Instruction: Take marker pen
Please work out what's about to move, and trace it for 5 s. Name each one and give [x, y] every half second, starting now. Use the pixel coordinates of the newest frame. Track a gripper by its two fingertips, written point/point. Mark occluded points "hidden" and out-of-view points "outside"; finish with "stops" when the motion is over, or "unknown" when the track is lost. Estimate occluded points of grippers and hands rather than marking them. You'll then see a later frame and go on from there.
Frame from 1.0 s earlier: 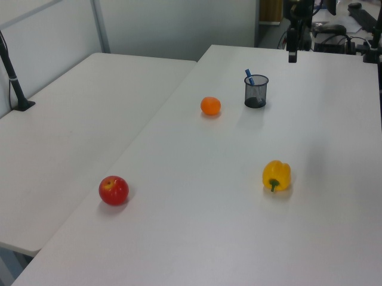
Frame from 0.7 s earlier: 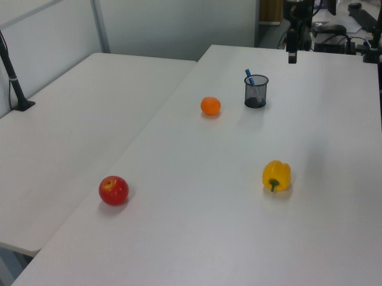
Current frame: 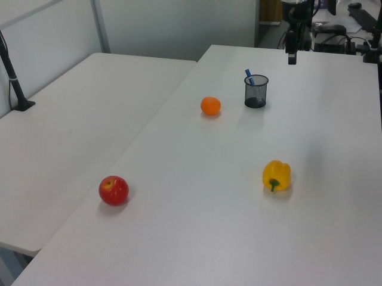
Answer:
blue and white marker pen: [254, 86] [254, 86] [254, 86] [254, 86] [254, 86] [254, 86] [255, 87] [254, 82] [252, 67] [255, 64] [262, 90]
gripper: [298, 50]/[292, 63] [304, 41]/[294, 54] [287, 43]/[275, 54] [270, 49]/[256, 58] [258, 63]/[246, 71] [252, 69]/[245, 73] [250, 71]/[246, 73] [248, 69]/[245, 71] [246, 48]/[243, 49] [246, 38]/[242, 39] [244, 71]/[242, 74]

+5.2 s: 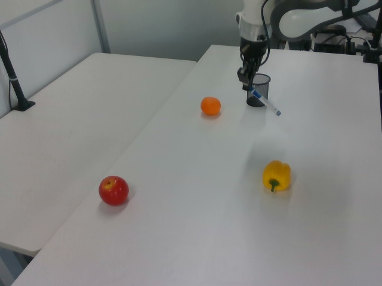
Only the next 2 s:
blue and white marker pen: [265, 101] [276, 120] [275, 137] [270, 148] [268, 152]
gripper: [248, 85]/[245, 88] [257, 106]/[255, 109] [255, 130]/[254, 134] [255, 127]/[250, 138] [253, 115]/[245, 132]

